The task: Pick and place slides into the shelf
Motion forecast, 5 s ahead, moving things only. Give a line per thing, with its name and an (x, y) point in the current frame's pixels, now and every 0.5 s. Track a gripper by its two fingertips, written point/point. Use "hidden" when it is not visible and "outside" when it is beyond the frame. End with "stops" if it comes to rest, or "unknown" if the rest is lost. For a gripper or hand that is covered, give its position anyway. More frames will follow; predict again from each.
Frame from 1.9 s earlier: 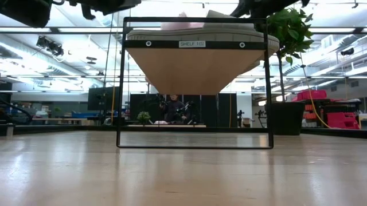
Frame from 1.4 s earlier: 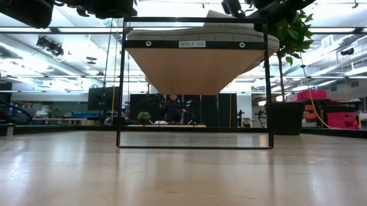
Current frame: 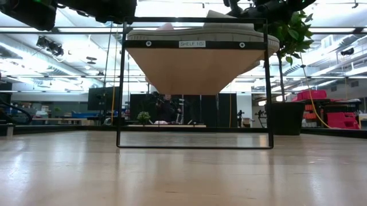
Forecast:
pink slide sandal: (190, 46) hidden hidden hidden hidden (186, 64) (187, 63) (192, 63) (194, 63) hidden hidden
wooden shelf with black frame: (195, 79) (195, 79) (195, 79) (194, 79) (193, 79) (194, 79) (195, 79) (199, 79) (200, 79) (203, 79) (209, 79)
beige slide sandal: (204, 35) (204, 35) (204, 35) (204, 36) (203, 37) (204, 36) (206, 35) (212, 35) (214, 35) (217, 34) (223, 34)
robot's right gripper: (208, 32)/(210, 37) (214, 45)/(216, 49) (215, 51)/(217, 54) (216, 52)/(218, 56) (212, 56)/(214, 60) (214, 65)/(216, 68) (218, 70)/(221, 73) (222, 64)/(225, 67) (227, 71)/(229, 74) (227, 71)/(233, 77) (235, 68)/(242, 74)

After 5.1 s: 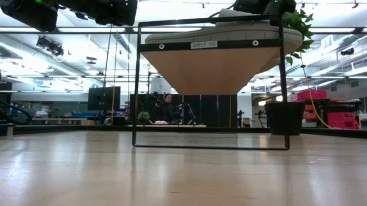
robot's left gripper: (127, 20)/(133, 21) (127, 21)/(132, 21) (126, 21)/(132, 22) (128, 28)/(133, 29) (152, 34)/(153, 33) (163, 25)/(163, 24) (139, 35)/(139, 35) (118, 26)/(118, 26) (112, 42)/(112, 41) (109, 49)/(109, 49) (107, 45)/(107, 45)
robot's right gripper: (237, 70)/(244, 75) (236, 68)/(247, 76) (245, 58)/(258, 64) (250, 51)/(258, 56) (259, 48)/(259, 49) (272, 31)/(272, 31) (286, 22)/(286, 22) (299, 40)/(299, 40) (310, 45)/(310, 45) (309, 50)/(309, 50) (307, 47)/(307, 47)

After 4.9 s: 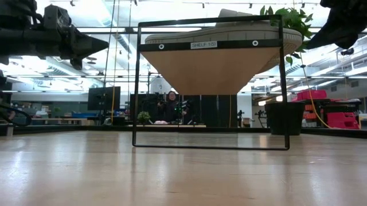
robot's left gripper: (108, 46)/(108, 46) (107, 53)/(107, 53) (106, 55)/(105, 55) (106, 52)/(106, 52) (106, 52)/(106, 52) (106, 53)/(106, 53) (106, 54)/(106, 54) (105, 54)/(105, 54) (102, 44)/(102, 44) (98, 38)/(98, 38) (92, 43)/(92, 43)
robot's right gripper: (307, 47)/(307, 47) (308, 47)/(308, 47) (310, 56)/(310, 56) (303, 22)/(303, 22) (287, 48)/(287, 48) (284, 55)/(284, 55) (282, 62)/(282, 62) (282, 67)/(282, 67) stops

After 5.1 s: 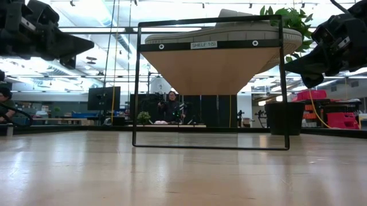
robot's right gripper: (284, 66)/(284, 66) (287, 63)/(287, 63) (291, 48)/(291, 48) stops

